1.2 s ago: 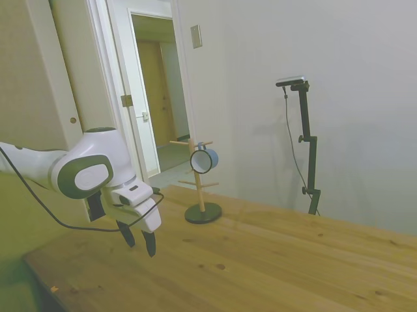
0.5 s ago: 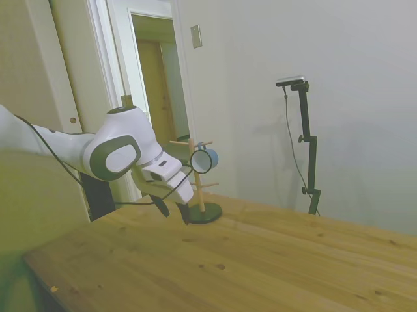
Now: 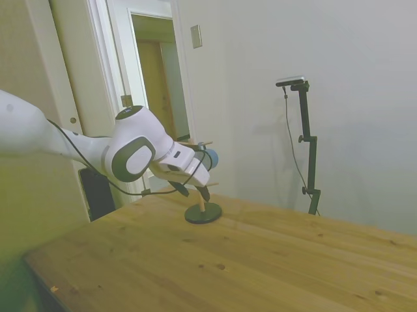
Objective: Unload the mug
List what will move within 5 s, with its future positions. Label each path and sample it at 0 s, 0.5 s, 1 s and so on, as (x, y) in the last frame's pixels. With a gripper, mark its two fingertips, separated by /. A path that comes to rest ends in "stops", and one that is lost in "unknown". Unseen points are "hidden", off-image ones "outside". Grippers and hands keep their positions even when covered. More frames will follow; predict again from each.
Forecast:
blue enamel mug: (204, 159) (204, 159) (204, 159) (204, 159) (203, 159) (203, 159) (203, 159) (204, 158) (204, 155) (208, 151) (216, 151)
gripper: (208, 199)/(189, 194) (219, 175)/(201, 172) (220, 167)/(204, 165) (218, 168)/(202, 166) (220, 164)/(204, 162) (224, 163)/(207, 161) (222, 161)/(209, 159) (218, 159)/(212, 158) (215, 157)/(214, 157) (218, 151)/(218, 151) (228, 151)/(228, 151)

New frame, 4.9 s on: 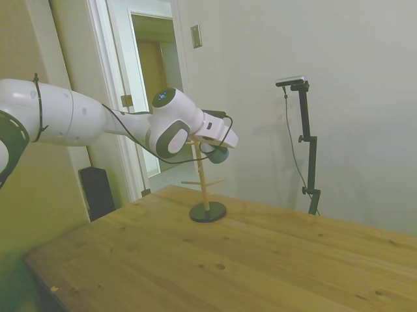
blue enamel mug: (214, 150) (215, 158) (190, 187) (189, 208) (188, 228) (191, 233) (194, 234) (198, 235) stops
gripper: (226, 151)/(226, 151) (228, 157)/(228, 157) (203, 188)/(203, 188) (189, 218)/(189, 218) (199, 233)/(199, 233) (202, 238)/(202, 238) (206, 239)/(206, 239) (207, 238)/(207, 238) (212, 236)/(204, 233) (209, 222)/(193, 216) (179, 220)/(160, 215)

